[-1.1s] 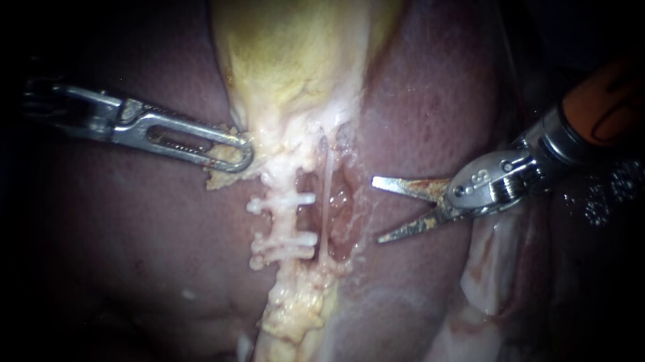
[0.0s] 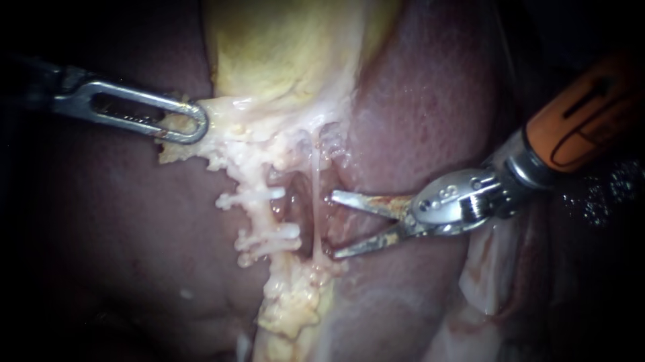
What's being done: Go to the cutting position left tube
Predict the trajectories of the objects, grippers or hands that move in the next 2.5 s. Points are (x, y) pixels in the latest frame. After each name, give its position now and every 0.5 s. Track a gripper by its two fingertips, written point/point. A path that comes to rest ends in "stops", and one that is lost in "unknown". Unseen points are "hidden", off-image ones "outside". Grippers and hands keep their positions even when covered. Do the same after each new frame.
right gripper: (332, 195)/(335, 254) (305, 198)/(306, 254) (291, 191)/(296, 245) (260, 199)/(270, 252) (230, 206)/(239, 260) (200, 214)/(209, 267)

